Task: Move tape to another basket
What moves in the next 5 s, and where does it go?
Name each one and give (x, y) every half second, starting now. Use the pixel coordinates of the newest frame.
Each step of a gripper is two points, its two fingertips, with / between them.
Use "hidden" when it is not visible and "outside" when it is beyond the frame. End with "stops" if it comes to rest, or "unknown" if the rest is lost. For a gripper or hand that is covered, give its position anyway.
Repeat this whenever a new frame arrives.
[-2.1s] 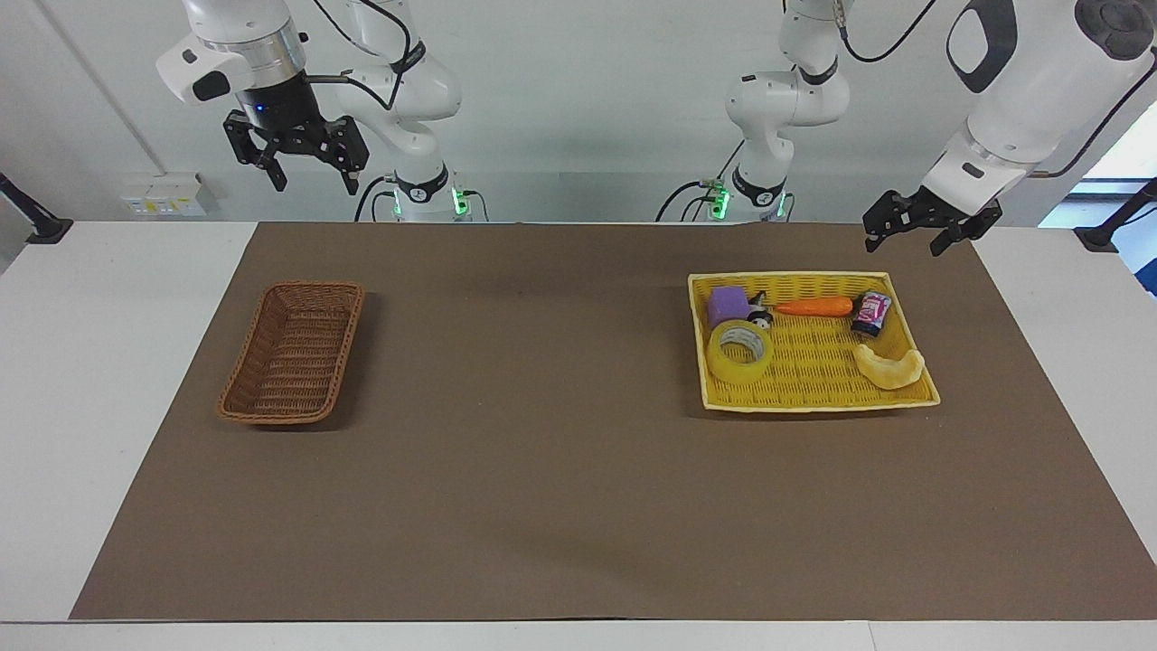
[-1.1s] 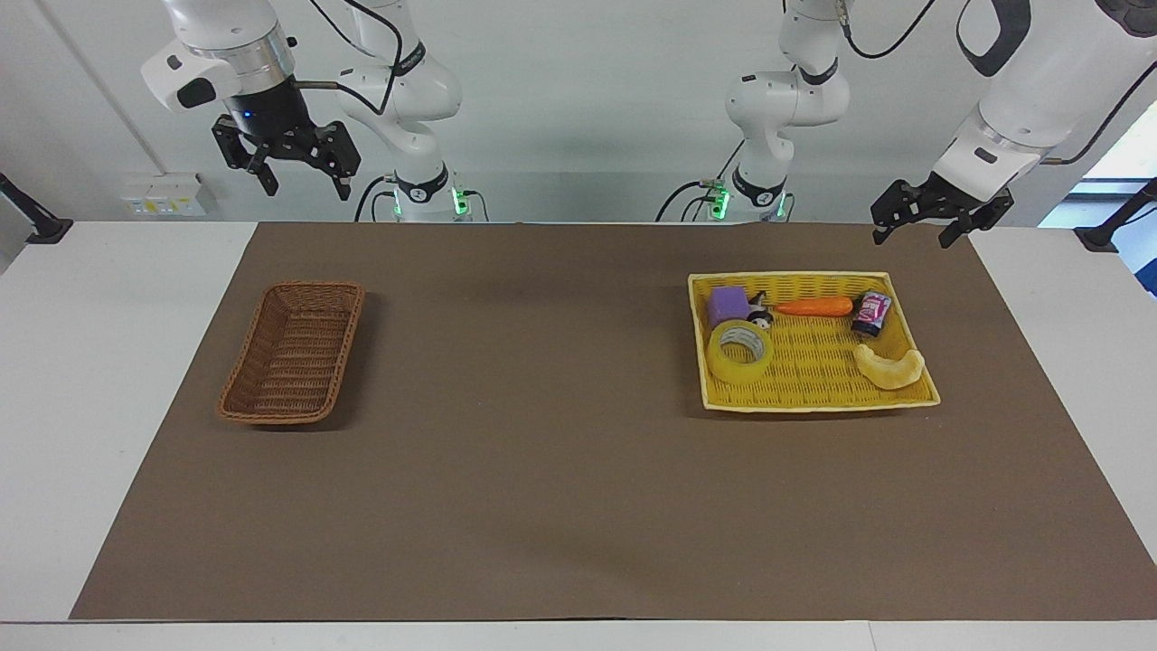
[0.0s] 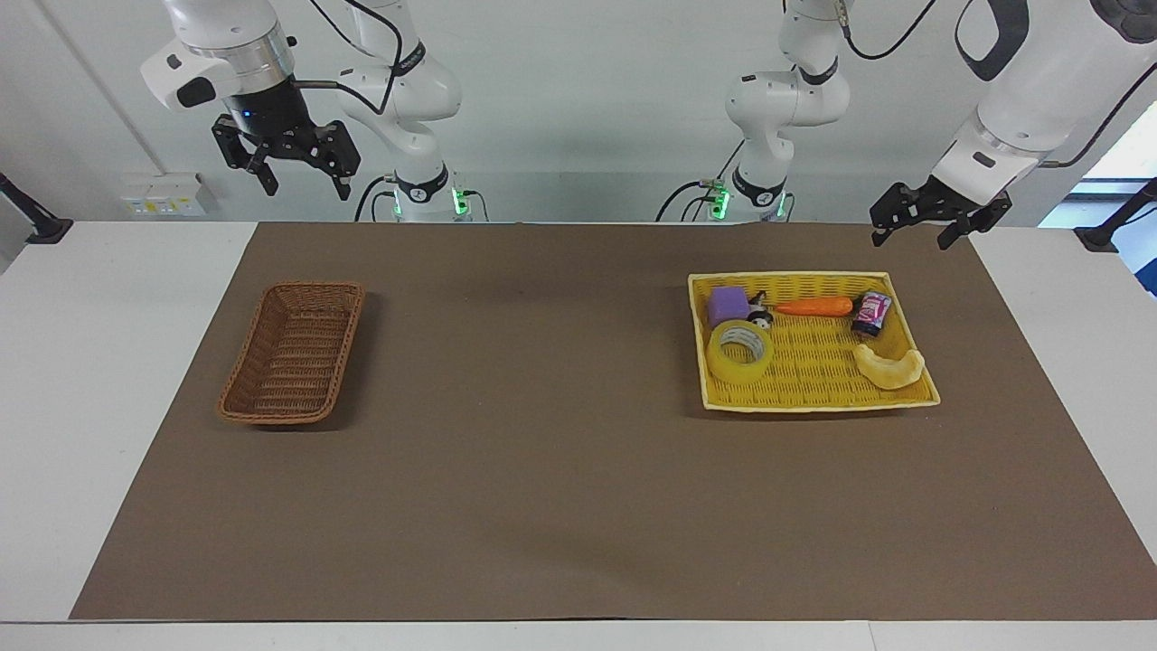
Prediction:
yellow tape roll: (739, 351) (739, 351) (739, 351) (739, 351) (739, 351) (739, 351) (744, 346) (756, 336) (753, 322) (709, 293) (644, 248)
robot's left gripper: (882, 242)/(943, 244) (861, 263)/(920, 266) (821, 293)/(877, 296) (777, 337)/(829, 337) (756, 354)/(804, 354) (755, 353)/(791, 353) (762, 350)/(773, 350) (776, 340)/(787, 339) (788, 324)/(799, 322) (723, 295)/(735, 292) (672, 243)/(685, 240)
robot's right gripper: (276, 189)/(344, 194) (276, 189)/(344, 194) (276, 189)/(344, 194) (277, 189)/(344, 194) (277, 189)/(344, 194) (277, 189)/(344, 194) (277, 189)/(344, 194) (275, 189)/(343, 193) (272, 198)/(341, 199) (325, 252)/(385, 248) (393, 263)/(439, 263)

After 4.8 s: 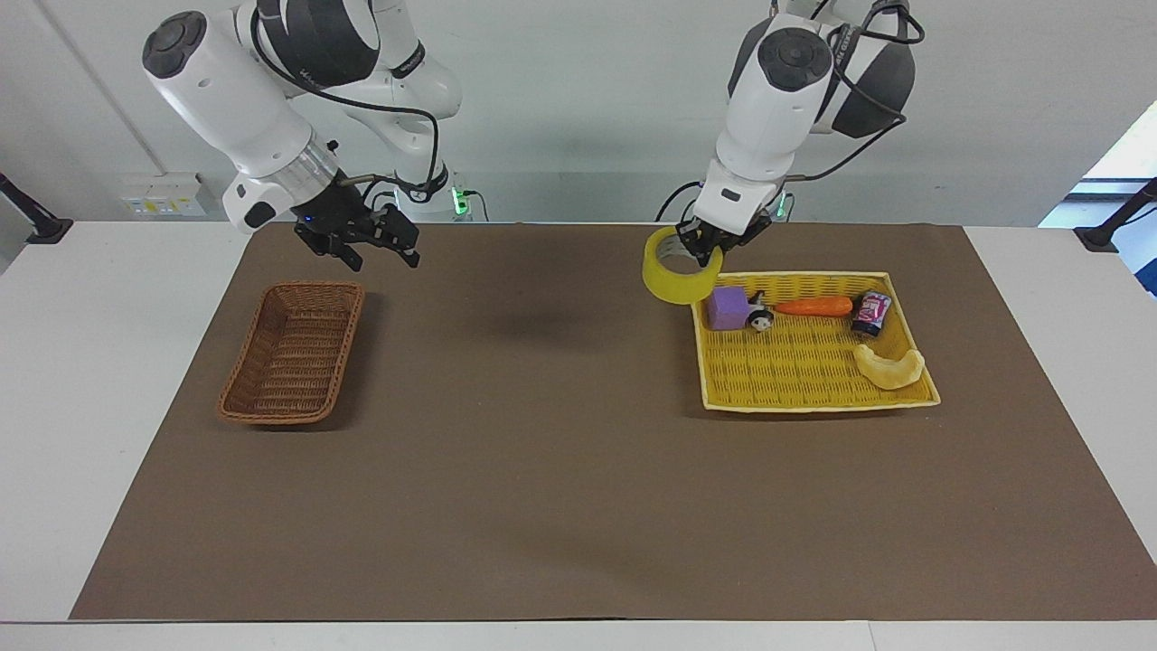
yellow tape roll: (682, 264) (601, 235) (527, 234) (495, 239) (472, 232) (464, 235) (459, 235) (456, 228) (454, 224) stops
robot's left gripper: (703, 263)/(715, 260) (623, 231)/(636, 230) (545, 241)/(557, 240) (515, 245)/(527, 245) (490, 236)/(502, 237) (479, 242)/(491, 244) (479, 242)/(491, 244) (473, 233)/(485, 235) (473, 229)/(487, 230) (477, 200)/(528, 207) (563, 239)/(611, 235)
robot's right gripper: (362, 265)/(415, 262) (415, 258)/(456, 259) (446, 248)/(485, 251) (436, 237)/(471, 241) (432, 235)/(468, 236) (422, 226)/(457, 224) (418, 222)/(453, 217) (425, 220)/(455, 216) (431, 217)/(452, 213) (431, 221)/(444, 219) (430, 221)/(444, 220)

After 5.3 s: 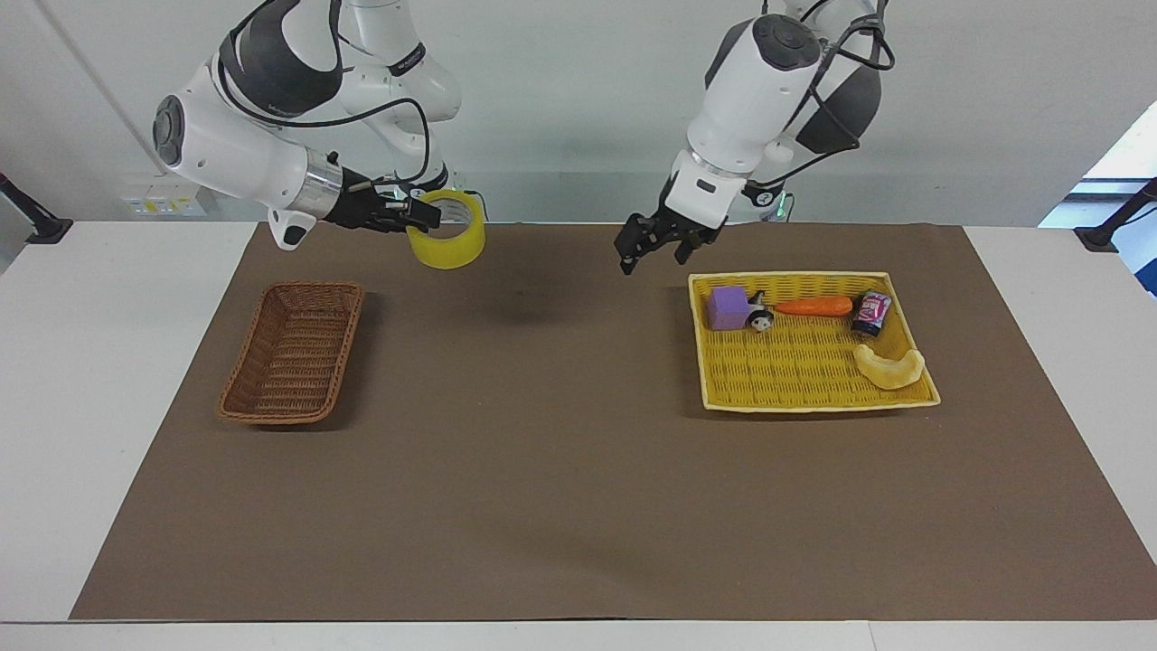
yellow tape roll: (446, 228) (379, 260) (302, 271) (265, 284) (258, 288) (254, 297) (281, 333) (290, 347) (290, 354) stops
robot's left gripper: (625, 270)/(674, 260) (747, 305)/(801, 302) (855, 298)/(914, 299) (900, 254)/(962, 254) (898, 242)/(961, 242) (902, 239)/(965, 238) (906, 229)/(970, 229) stops
robot's right gripper: (425, 230)/(439, 228) (356, 260)/(370, 261) (274, 271)/(290, 272) (233, 288)/(249, 287) (228, 291)/(245, 290) (224, 302)/(240, 300) (253, 334)/(267, 335) (269, 341)/(282, 343) (251, 340)/(289, 343) (221, 329)/(272, 331) (286, 277)/(343, 285)

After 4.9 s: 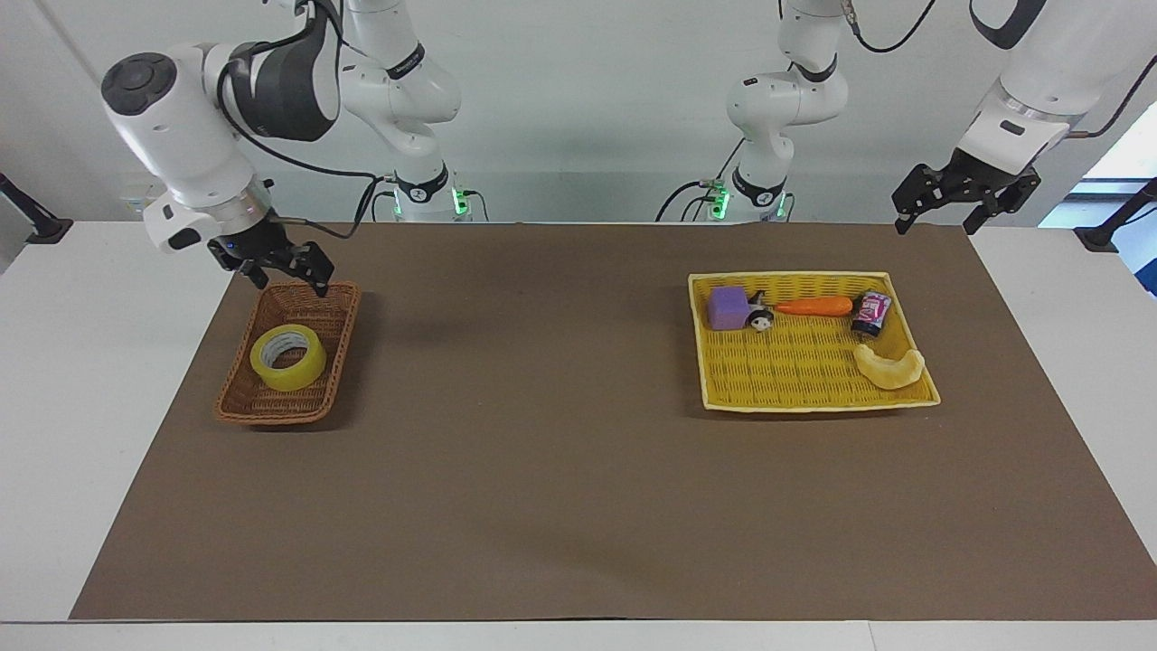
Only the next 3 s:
robot's right gripper: (269, 283)/(325, 291) (347, 262)/(406, 268) (322, 214)/(386, 221) (276, 178)/(344, 181) (271, 179)/(339, 182) (259, 181)/(327, 184) (259, 182)/(327, 185)

